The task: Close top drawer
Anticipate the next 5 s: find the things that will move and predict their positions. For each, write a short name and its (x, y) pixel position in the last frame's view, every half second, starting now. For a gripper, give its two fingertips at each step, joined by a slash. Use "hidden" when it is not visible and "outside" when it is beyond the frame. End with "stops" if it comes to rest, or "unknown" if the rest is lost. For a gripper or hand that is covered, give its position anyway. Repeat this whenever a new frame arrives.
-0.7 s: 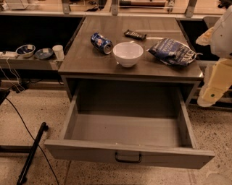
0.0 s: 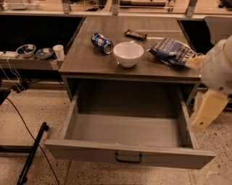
grey top drawer with black handle: (129, 124) (129, 124) (129, 124) (129, 124) (129, 124) (129, 124) (129, 124) (129, 124) (129, 124) (130, 119) (129, 115)
robot gripper with yellow fingers: (186, 64)/(190, 129) (180, 92)/(183, 134) (175, 120)/(176, 140) (167, 150)/(168, 155) (160, 177)/(161, 182) (156, 177)/(156, 181) (154, 174)/(154, 178) (153, 170)/(153, 174) (153, 167)/(153, 171) (154, 159)/(153, 164) (152, 151)/(151, 155)

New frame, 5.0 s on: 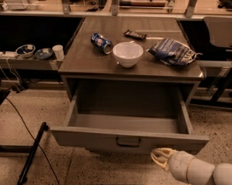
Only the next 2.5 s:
grey top drawer with black handle: (129, 115) (129, 111) (129, 109) (129, 101) (130, 94) (130, 92)
robot gripper with yellow fingers: (152, 151)/(151, 155) (150, 143)/(149, 147) (146, 136)/(145, 140) (141, 123)/(140, 126) (137, 109)/(135, 112) (136, 106)/(134, 110)

